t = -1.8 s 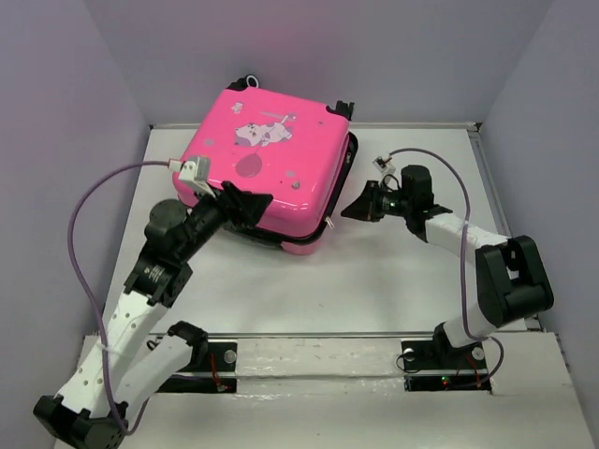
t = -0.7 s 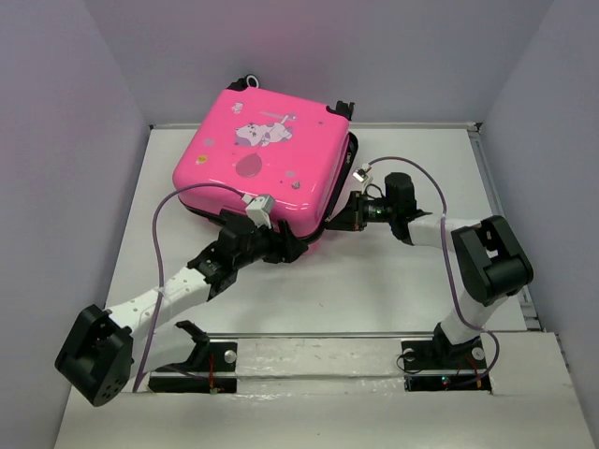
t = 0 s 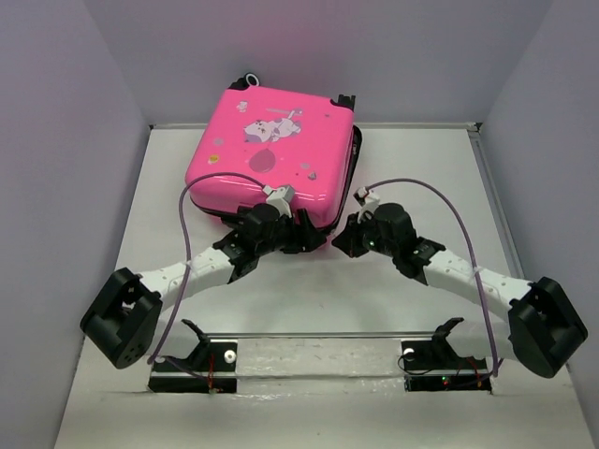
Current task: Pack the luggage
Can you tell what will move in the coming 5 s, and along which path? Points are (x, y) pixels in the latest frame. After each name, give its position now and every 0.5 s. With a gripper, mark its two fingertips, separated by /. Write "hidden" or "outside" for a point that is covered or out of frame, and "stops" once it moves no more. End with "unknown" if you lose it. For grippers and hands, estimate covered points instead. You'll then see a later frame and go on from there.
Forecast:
pink hard-shell suitcase: (273, 162) (277, 165) (278, 166) (283, 165) (327, 171) (333, 179) (334, 180) (340, 179) (323, 176) (323, 183) (323, 183)
robot's left gripper: (306, 237)/(324, 236) (313, 224)/(337, 224) (166, 153)/(193, 138) (202, 169)/(224, 155) (251, 186)/(272, 175) (252, 195)/(273, 185) (254, 196)/(277, 190) (263, 203)/(290, 199) (294, 231)/(321, 235) (295, 182)/(325, 186) (206, 162)/(226, 145)
robot's right gripper: (330, 244)/(330, 244) (324, 247)/(324, 247) (320, 253)/(320, 253) (321, 251)/(321, 251) (296, 251)/(296, 251) (273, 293)/(295, 273) (398, 154)/(424, 164) (391, 152)/(403, 164) (362, 116)/(373, 124) (355, 116)/(371, 121) (363, 168)/(379, 163)

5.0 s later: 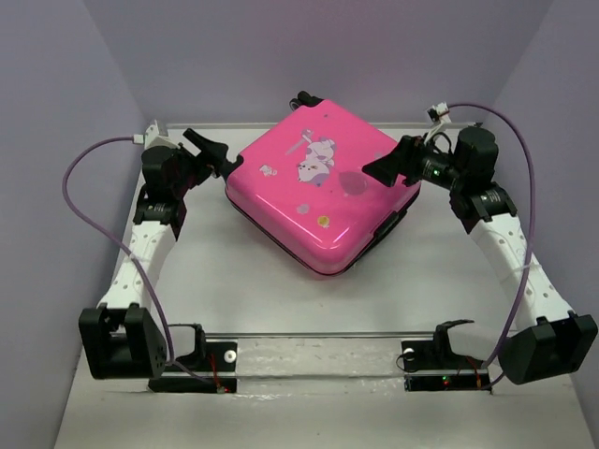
robot's left gripper: (206, 162)/(226, 145) (217, 164)/(229, 143) (221, 155)/(226, 142) (219, 132)/(222, 118) (220, 133)/(223, 120) (219, 155)/(226, 135) (188, 126)/(210, 108) (286, 252)/(310, 258) (303, 265)/(328, 274) (308, 264)/(332, 274) (309, 263)/(334, 271)
robot's right gripper: (363, 168)/(379, 163) (355, 204)/(370, 196) (355, 210)/(371, 202) (357, 212)/(374, 204) (358, 219)/(376, 211) (368, 236)/(372, 235) (364, 253)/(366, 252) (354, 264)/(361, 262) (353, 265)/(359, 263) (350, 265)/(355, 264) (349, 267)/(349, 267)

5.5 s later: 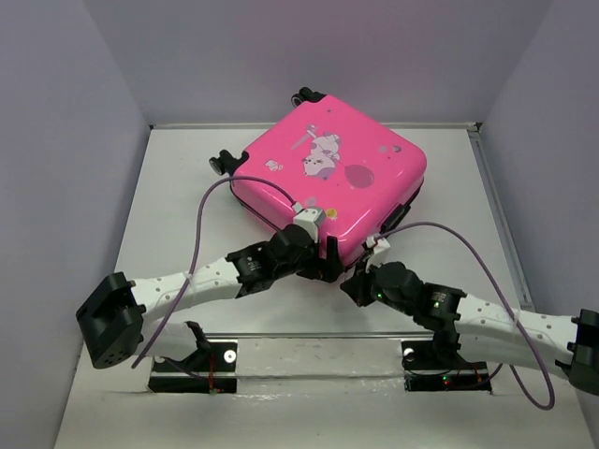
pink hard-shell suitcase: (327, 181) (328, 171) (327, 169) (327, 168) (327, 168) (326, 170) (316, 176) (298, 177) (298, 177) (295, 175) (294, 174)
robot's left gripper: (317, 258)/(343, 265) (307, 243)/(334, 246) (225, 157)/(247, 145) (217, 141)/(235, 123) (225, 137)/(239, 117) (230, 130)/(235, 118) (212, 154)/(218, 141) (188, 184)/(195, 170) (191, 190)/(198, 176) (187, 199)/(201, 177) (176, 189)/(198, 174)
robot's right gripper: (338, 289)/(338, 289) (323, 278)/(323, 278) (313, 288)/(313, 288) (313, 293)/(313, 293) (314, 296)/(314, 296) (313, 294)/(323, 289) (339, 245)/(356, 241) (348, 243)/(364, 237) (355, 245)/(364, 243) (354, 241)/(361, 239) (355, 246)/(363, 244)

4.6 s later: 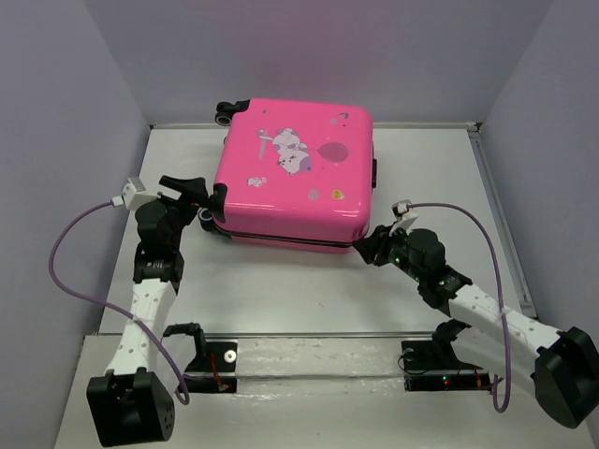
robot's left gripper: (186, 200)/(200, 178) (183, 189)/(206, 176) (283, 237)/(309, 240) (301, 247)/(328, 251) (309, 234)/(338, 238) (313, 231)/(342, 235) (309, 225)/(337, 227) (204, 193)/(225, 179) (187, 196)/(202, 174) (192, 183)/(199, 167) (192, 188)/(201, 171)
robot's right gripper: (353, 241)/(361, 239) (355, 248)/(364, 245) (354, 247)/(363, 245) (351, 240)/(356, 238) (351, 238)/(351, 238) (338, 253)/(338, 253) (326, 252)/(326, 252) (321, 260)/(321, 260) (322, 260)/(322, 260) (322, 261)/(322, 261) (297, 256)/(297, 256)

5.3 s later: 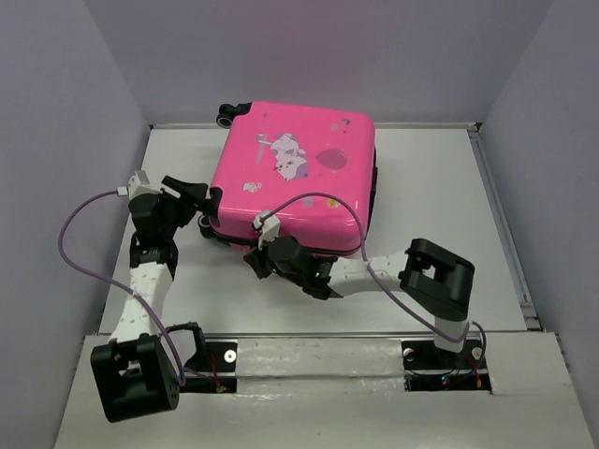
pink hard-shell suitcase: (292, 178) (303, 182) (316, 186) (326, 185) (302, 187) (297, 188) stops
robot's left gripper: (194, 201)/(206, 185) (197, 209)/(212, 195) (219, 213)/(236, 202) (242, 227)/(260, 220) (281, 243)/(300, 244) (300, 253)/(300, 253) (283, 246)/(307, 251) (302, 267)/(325, 276) (312, 263)/(326, 269) (311, 260)/(324, 264) (309, 257)/(322, 260)
robot's right gripper: (242, 259)/(242, 259) (238, 314)/(256, 287) (377, 175)/(406, 179) (373, 157)/(395, 163) (337, 129)/(356, 132) (322, 126)/(341, 125) (361, 236)/(361, 236) (345, 258)/(356, 255) (335, 260)/(341, 257) (333, 264)/(339, 259) (335, 265)/(343, 259)

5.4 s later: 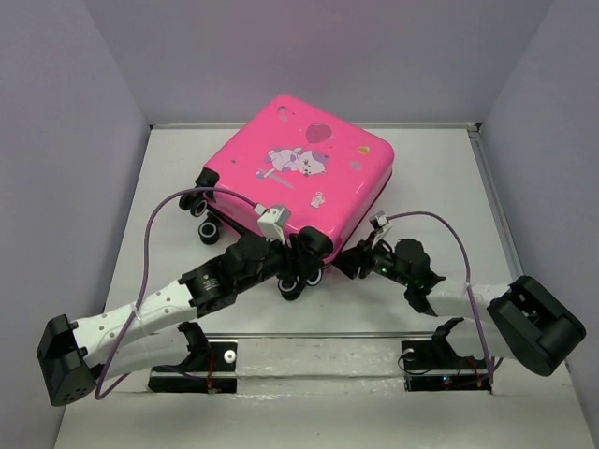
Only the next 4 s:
pink hard-shell suitcase: (297, 186) (297, 185) (296, 184) (301, 178) (310, 171) stops
robot's left gripper: (308, 256)/(322, 260) (306, 256)/(321, 259) (325, 255)/(340, 258) (320, 248)/(339, 251) (332, 204)/(358, 209) (302, 259)/(320, 263) (322, 261)/(337, 267) (333, 257)/(348, 263) (344, 248)/(355, 251)
robot's right gripper: (329, 260)/(336, 255) (324, 261)/(324, 261) (312, 278)/(312, 278) (307, 266)/(307, 266) (298, 297)/(319, 286) (341, 254)/(375, 255) (338, 237)/(372, 233) (348, 237)/(372, 235) (350, 237)/(372, 235)

